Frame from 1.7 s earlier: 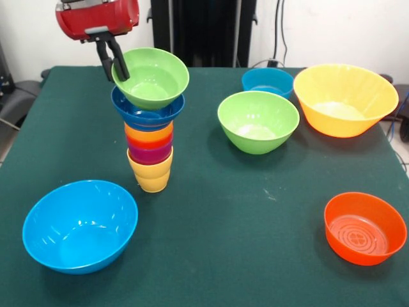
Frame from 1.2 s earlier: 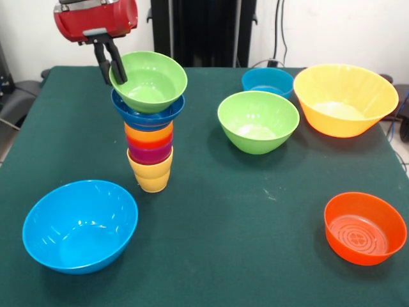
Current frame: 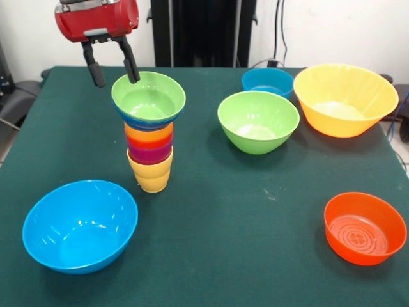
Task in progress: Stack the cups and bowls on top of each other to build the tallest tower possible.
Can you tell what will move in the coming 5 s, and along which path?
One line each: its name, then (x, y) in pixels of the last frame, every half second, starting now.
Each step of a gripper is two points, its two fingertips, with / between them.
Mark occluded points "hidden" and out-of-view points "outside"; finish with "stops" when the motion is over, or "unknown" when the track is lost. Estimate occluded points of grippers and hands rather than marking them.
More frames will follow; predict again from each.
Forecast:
gripper: (133, 82)/(108, 85) (133, 82)/(108, 85) (128, 77)/(103, 80) (126, 65)/(100, 68) (150, 46)/(120, 50) (195, 20)/(161, 23) (236, 28)/(202, 30) (254, 53)/(220, 53) (268, 93)/(234, 92) (266, 135)/(233, 131) (270, 164)/(239, 159)

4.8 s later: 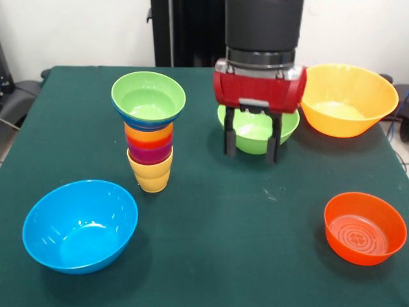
orange bowl: (365, 228) (365, 228) (365, 228) (365, 228) (365, 228) (365, 228) (365, 228) (363, 225) (359, 218) stops
gripper: (268, 160)/(237, 155) (294, 177)/(264, 170) (313, 179)/(282, 172) (316, 181)/(284, 173) (325, 202)/(292, 194) (336, 209)/(304, 201) (331, 211)/(303, 202) (320, 218)/(294, 210) (320, 224)/(293, 216) (325, 224)/(298, 215) (335, 221)/(307, 213)

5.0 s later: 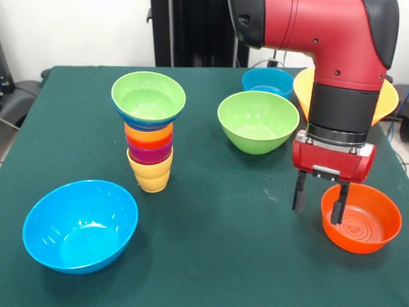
orange bowl: (361, 218) (361, 218) (361, 218) (361, 218) (361, 218) (359, 219) (354, 221) (350, 220) (348, 190) (341, 159) (359, 108)
gripper: (331, 222)/(303, 213) (342, 220)/(313, 212) (360, 217)/(331, 209) (359, 215)/(330, 207) (343, 213)/(316, 205) (332, 216)/(307, 208) (319, 219)/(306, 215) (315, 217)/(315, 217) (315, 208)/(315, 208) (300, 171)/(300, 171) (301, 131)/(301, 131)

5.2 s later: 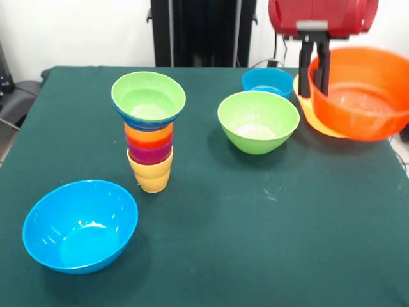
orange bowl: (364, 93) (326, 52) (254, 39) (224, 42) (209, 47) (197, 52) (189, 55) (178, 55) (172, 54) (173, 54) (163, 55)
gripper: (314, 97)/(314, 97) (286, 55)/(286, 55) (219, 44)/(219, 44) (183, 46)/(183, 46) (169, 50)/(169, 50) (162, 57)/(162, 57) (155, 59)/(155, 59) (142, 59)/(142, 59) (136, 59)/(136, 59) (141, 59)/(141, 59) (125, 60)/(125, 60)

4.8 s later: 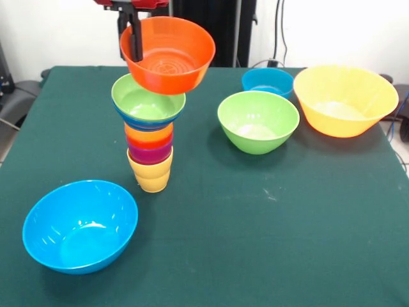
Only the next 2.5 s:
orange bowl: (167, 55) (151, 56) (157, 63) (161, 69) (163, 71) (159, 71)
gripper: (132, 60)/(132, 60) (119, 61)/(119, 61) (124, 68)/(124, 68) (129, 75)/(129, 75) stops

